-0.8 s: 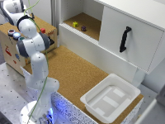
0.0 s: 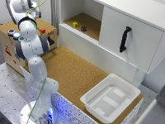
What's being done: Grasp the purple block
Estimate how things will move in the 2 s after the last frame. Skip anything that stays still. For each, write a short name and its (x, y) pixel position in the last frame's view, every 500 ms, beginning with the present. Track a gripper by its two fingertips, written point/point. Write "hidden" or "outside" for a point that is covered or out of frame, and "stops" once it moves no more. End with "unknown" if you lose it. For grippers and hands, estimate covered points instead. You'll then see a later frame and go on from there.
gripper: (33, 20)/(28, 21) (48, 25)/(40, 23) (63, 30)/(58, 26) (74, 30)/(69, 25) (83, 28)/(77, 23)

